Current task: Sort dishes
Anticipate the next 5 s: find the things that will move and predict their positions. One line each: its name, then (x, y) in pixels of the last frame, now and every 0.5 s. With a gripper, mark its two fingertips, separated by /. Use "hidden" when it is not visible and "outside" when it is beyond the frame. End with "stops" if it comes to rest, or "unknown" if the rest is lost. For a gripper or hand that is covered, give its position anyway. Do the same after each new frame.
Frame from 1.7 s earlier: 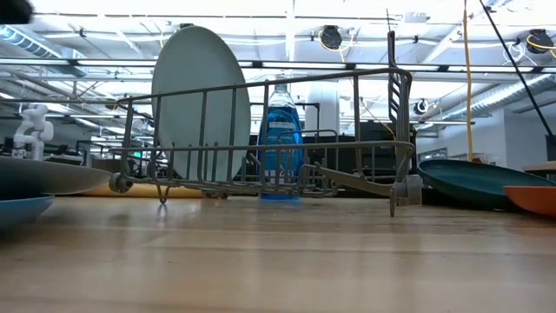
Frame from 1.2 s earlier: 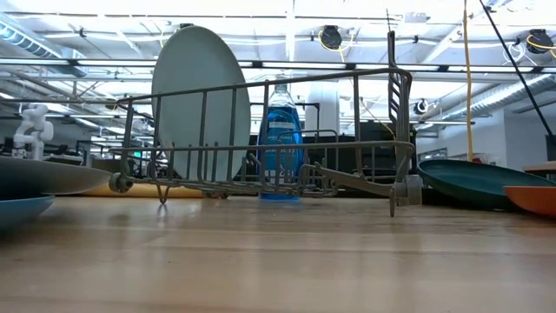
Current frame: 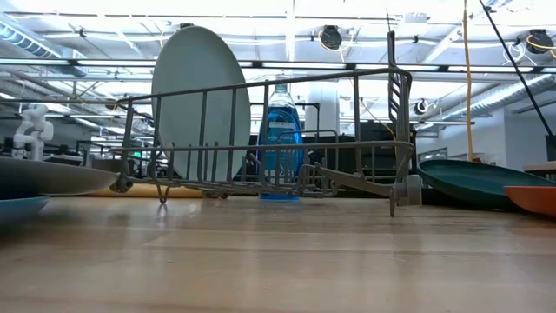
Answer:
gray plate: (13, 177) (18, 177) (21, 117) (42, 51) (111, 18) (195, 0) (223, 0) (243, 0) (264, 0) (286, 0) (291, 0)

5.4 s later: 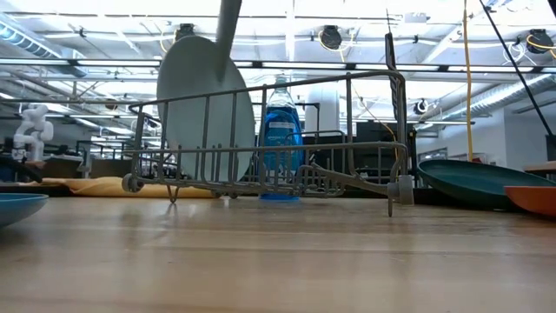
gray plate: (231, 0) (229, 9) (231, 4) (237, 0) (240, 0) (242, 0) (244, 0) (245, 0) (231, 5) (217, 10) (214, 10)

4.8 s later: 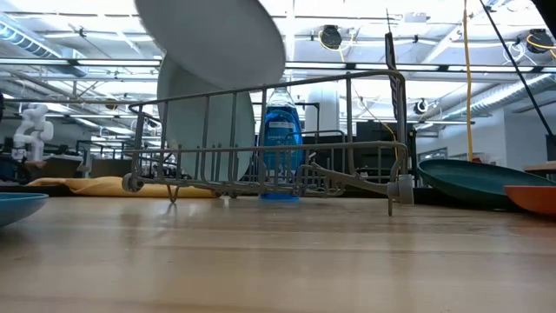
gray plate: (208, 13) (224, 12) (243, 37) (240, 51) (225, 55) (218, 54) (213, 40) (214, 39) (217, 49) (222, 70) (220, 71)
robot's left gripper: outside outside outside outside (206, 8)/(206, 8) (202, 1)/(202, 1) outside outside outside (206, 23)/(206, 23) (207, 19)/(207, 19)
robot's right gripper: outside outside outside outside outside (270, 25)/(270, 25) (231, 45)/(231, 45) outside outside outside outside

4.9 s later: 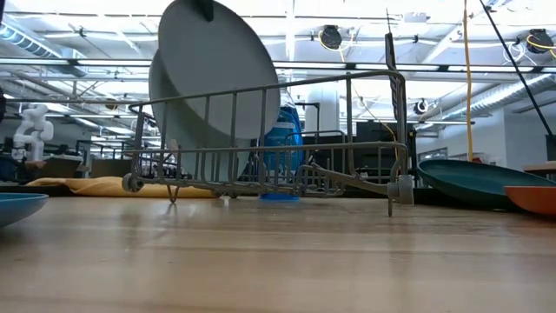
gray plate: (220, 68) (220, 86) (218, 89) (215, 86) (212, 85) (211, 81) (212, 73) (213, 64) (212, 64) (209, 68) (206, 73)
robot's left gripper: (207, 19)/(207, 19) (213, 38)/(213, 38) (214, 39)/(214, 39) (209, 32)/(209, 32) (208, 36)/(208, 36) (205, 21)/(205, 21) (203, 12)/(203, 12) (203, 11)/(204, 11) outside outside outside
robot's right gripper: outside outside outside outside outside outside (267, 44)/(262, 48) (254, 40)/(253, 40) (258, 43)/(258, 43) (246, 33)/(246, 33) (232, 26)/(232, 26)

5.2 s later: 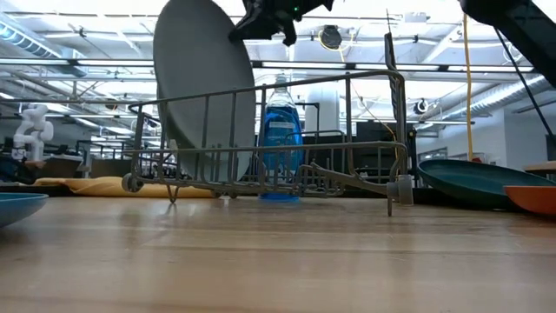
gray plate: (205, 75) (212, 90) (220, 106) stops
robot's right gripper: (228, 37)/(228, 37) (233, 55)/(233, 55) (241, 74)/(235, 71) (246, 53)/(234, 41) outside outside outside outside outside outside outside

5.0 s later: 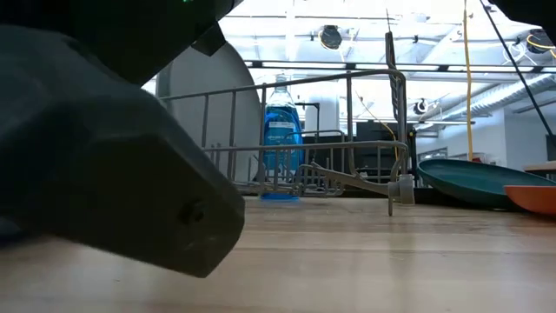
blue plate: (0, 219) (9, 61) (158, 17) (283, 0) (295, 0) (246, 0) (219, 5) (232, 32) (231, 60) (229, 88) (227, 110)
robot's right gripper: outside outside outside outside outside outside outside outside outside (225, 29)/(227, 30) (194, 27)/(206, 40)

